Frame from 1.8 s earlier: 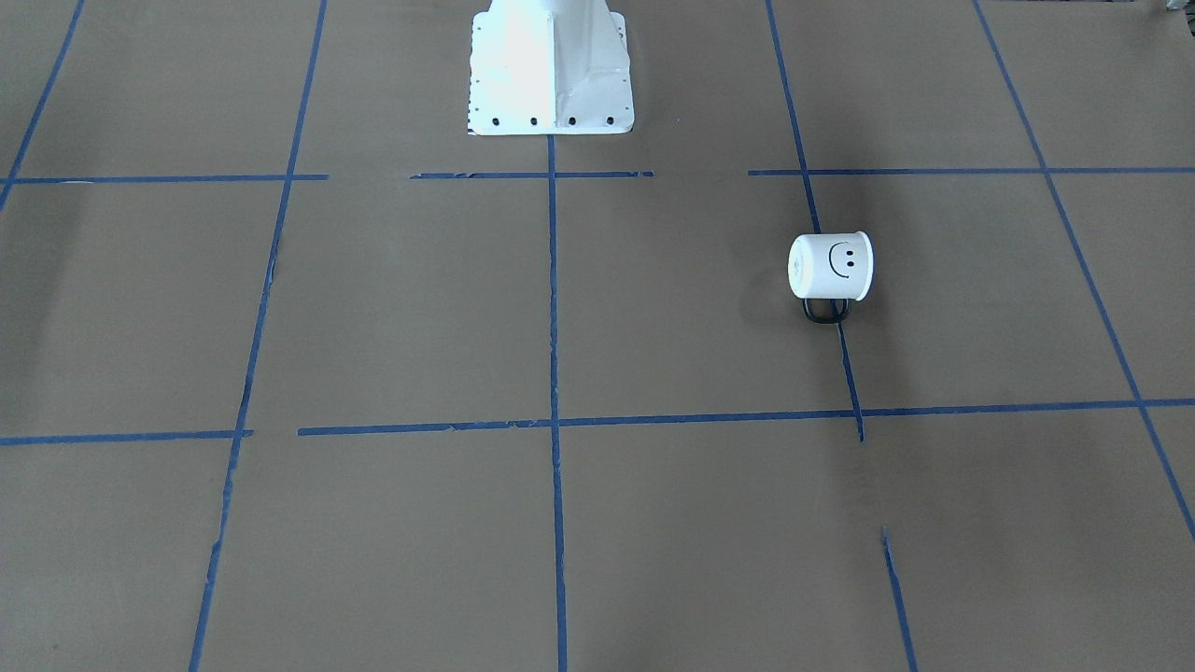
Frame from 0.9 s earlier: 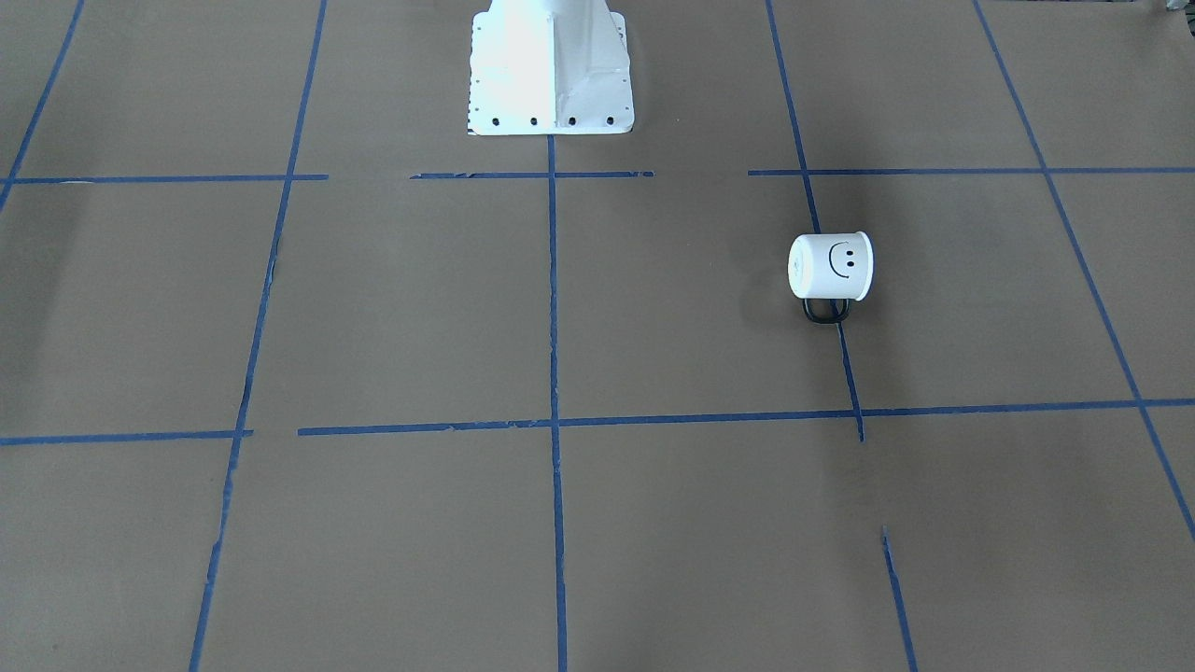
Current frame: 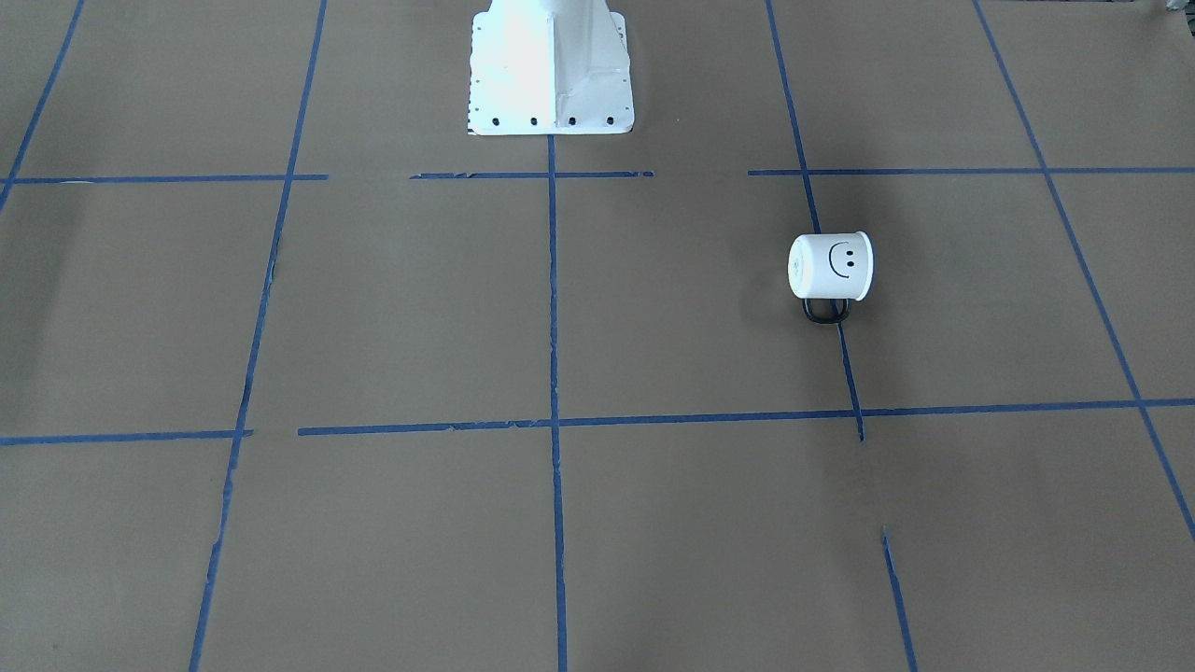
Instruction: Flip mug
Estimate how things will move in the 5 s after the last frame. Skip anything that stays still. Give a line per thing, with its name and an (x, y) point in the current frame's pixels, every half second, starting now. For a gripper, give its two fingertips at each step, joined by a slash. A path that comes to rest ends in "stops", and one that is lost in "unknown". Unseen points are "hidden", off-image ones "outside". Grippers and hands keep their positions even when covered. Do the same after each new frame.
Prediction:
white smiley mug: (829, 271) (829, 271) (829, 271) (829, 271) (829, 271) (829, 271) (832, 263) (810, 256) (759, 255) (694, 257) (618, 249)
robot's left gripper: outside (1102, 293)/(1042, 275) (973, 303)/(927, 282) (892, 301)/(855, 277) (865, 280)/(834, 253) (851, 265)/(825, 239) (829, 242)/(819, 231) (795, 233)/(793, 230) (749, 233)/(747, 232) (664, 242)/(661, 242) (561, 226)/(557, 228)

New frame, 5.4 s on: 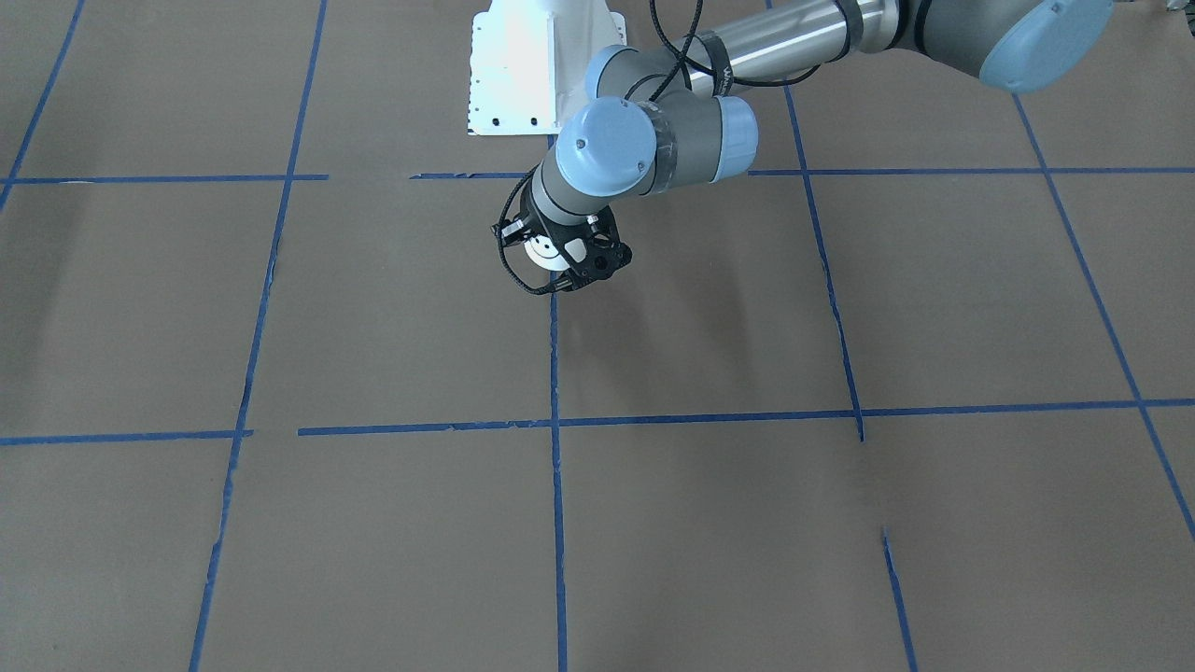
robot's left gripper: (531, 234)/(527, 236) (534, 249)/(530, 251) (538, 253)/(533, 254) (554, 249)/(514, 258) (566, 226)/(501, 238) (670, 238)/(602, 239) (879, 291)/(810, 284) (1113, 290)/(1037, 276) outside outside outside/(1189, 221)

